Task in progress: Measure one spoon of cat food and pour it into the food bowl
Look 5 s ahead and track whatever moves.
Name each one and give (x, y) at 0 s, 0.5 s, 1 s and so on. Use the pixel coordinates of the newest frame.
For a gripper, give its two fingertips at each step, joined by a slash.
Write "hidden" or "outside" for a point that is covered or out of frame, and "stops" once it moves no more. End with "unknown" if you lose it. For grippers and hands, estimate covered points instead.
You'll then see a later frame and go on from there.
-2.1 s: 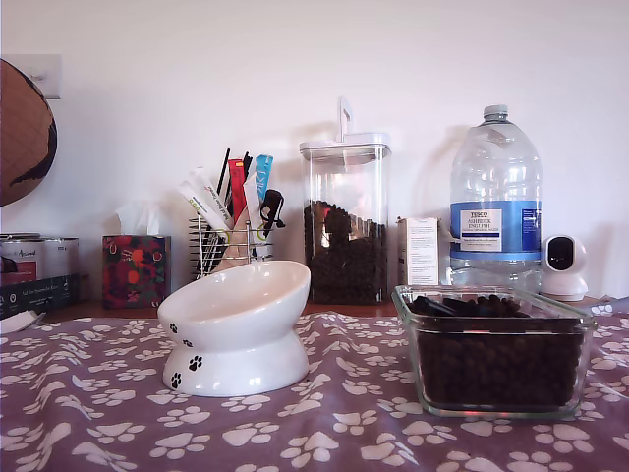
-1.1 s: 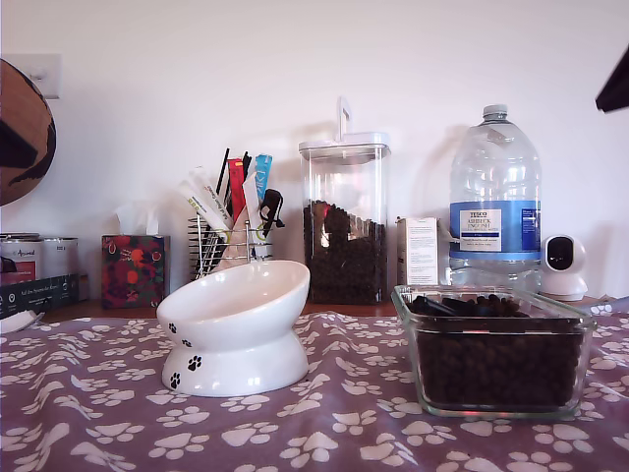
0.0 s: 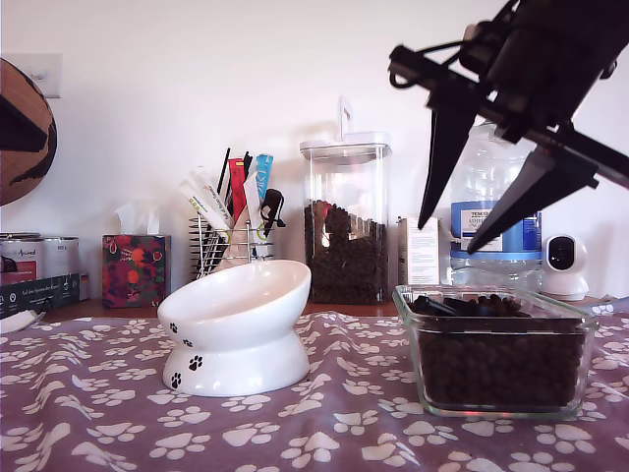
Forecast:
black measuring spoon: (454, 310) (454, 310) (454, 310) (454, 310) (454, 310) (459, 311) (465, 312) (491, 313) (509, 314) stops
right gripper: (420, 228)/(469, 252) (417, 265)/(465, 285) (428, 302)/(476, 317) (431, 303)/(472, 317) (435, 304)/(467, 315) (440, 306)/(458, 313) (448, 308)/(460, 312) (485, 311)/(498, 313) (509, 312)/(522, 313) stops

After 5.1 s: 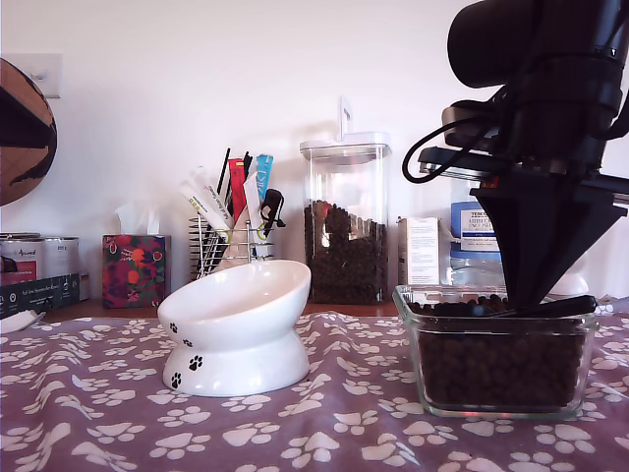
black measuring spoon: (514, 314) (514, 314) (514, 314) (518, 313) (531, 311) (540, 310) (537, 313) stops
right gripper: (514, 312)/(526, 313) (515, 314)/(533, 315) (516, 316)/(541, 317) (523, 318)/(546, 318) (542, 318)/(559, 317) (556, 317)/(577, 317) (549, 308)/(574, 309) (520, 241)/(548, 241) (503, 136)/(528, 136) (536, 83)/(557, 86) (577, 142)/(604, 147)

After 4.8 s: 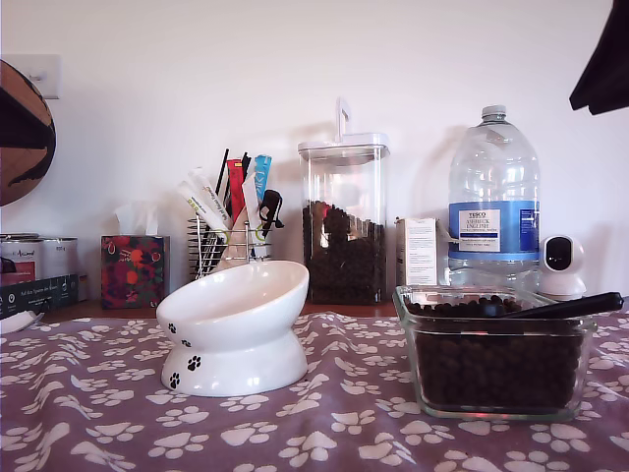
black measuring spoon: (535, 313) (535, 313) (535, 313) (535, 313) (535, 313) (532, 314) (520, 305) (505, 256) (499, 224) (519, 251) (518, 272)
right gripper: (573, 107)/(593, 112) (584, 194)/(621, 199) (570, 247)/(612, 252) (560, 283)/(602, 288) (563, 303)/(598, 308) (561, 319)/(574, 313) (557, 300)/(565, 296) (544, 244)/(552, 240) (540, 203)/(544, 199) (557, 220)/(554, 216) (548, 241)/(542, 236)

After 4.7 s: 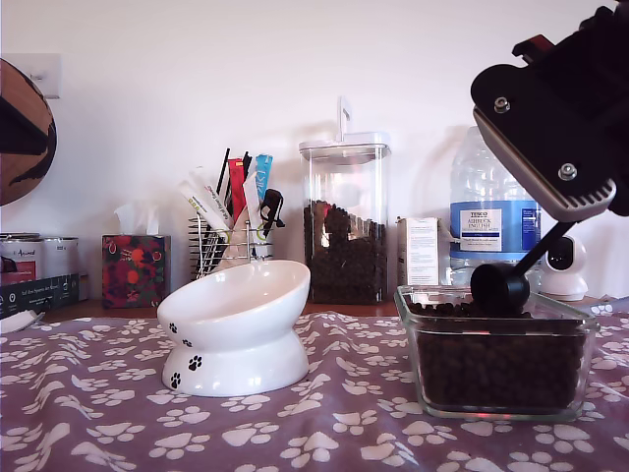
black measuring spoon: (528, 262) (511, 279) (494, 296) (489, 302) (488, 306) (491, 310) (505, 316) (514, 318) (513, 320) (516, 320) (524, 312)
left gripper: (44, 147)/(45, 142) (50, 141)/(52, 136) (57, 136)/(59, 131) (55, 140)/(56, 135) (50, 147)/(51, 143) (47, 153)/(48, 148) stops
right gripper: (564, 227)/(558, 222) (538, 250)/(532, 245) (511, 273)/(506, 268) (507, 279)/(502, 274) (509, 280)/(503, 276) (516, 291)/(510, 286) (540, 312)/(535, 308) (555, 317)/(551, 313) (549, 319)/(550, 314) (549, 318)/(555, 314) (559, 306)/(567, 304)

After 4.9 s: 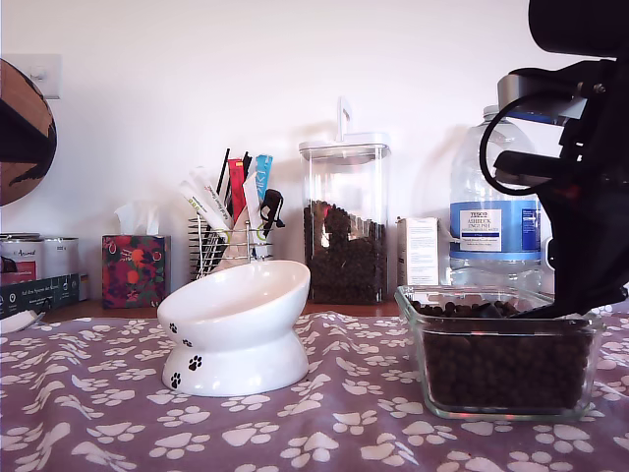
black measuring spoon: (526, 316) (518, 297) (509, 278) (501, 259) (460, 204) (417, 185) (350, 177) (290, 205) (283, 229) (294, 226) (299, 220)
left gripper: (45, 154)/(46, 149) (45, 154)/(46, 149) (45, 154)/(46, 149) (45, 154)/(46, 149) (45, 154)/(46, 149) (45, 154)/(46, 149) (46, 146)/(47, 141) (52, 172)/(54, 167) (56, 191)/(58, 186) stops
right gripper: (560, 311)/(568, 309) (553, 289)/(561, 287) (545, 267)/(554, 265) (538, 245)/(547, 243) (495, 188)/(506, 187) (457, 166)/(470, 168) (387, 158)/(400, 160) (322, 185)/(334, 189) (315, 211)/(327, 214) (329, 212)/(336, 211) (340, 206)/(339, 201)

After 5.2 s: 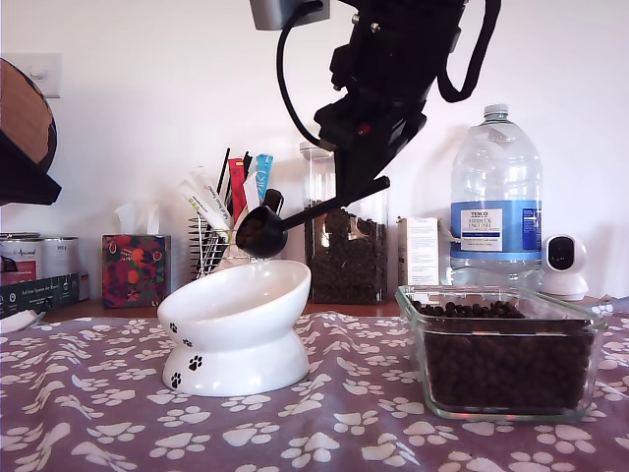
black measuring spoon: (300, 217) (295, 223) (289, 229) (284, 230) (277, 216) (281, 222) (276, 224) (272, 202) (275, 173) (339, 177) (451, 209)
left gripper: (56, 197)/(58, 192) (59, 195)/(61, 190) (62, 194)/(64, 188) (65, 192)/(67, 186) (68, 188)/(71, 182) (73, 184)/(75, 178) (73, 184)/(75, 178) (76, 174)/(78, 168) (84, 158)/(86, 152) (124, 177)/(127, 172) (151, 193)/(153, 187)
right gripper: (343, 203)/(341, 198) (341, 202)/(338, 197) (339, 200)/(335, 196) (335, 196)/(330, 192) (323, 176)/(317, 172) (317, 180)/(312, 176) (311, 185)/(305, 181) (314, 170)/(308, 166) (324, 152)/(319, 148) (380, 157)/(385, 156) (490, 180)/(502, 179)

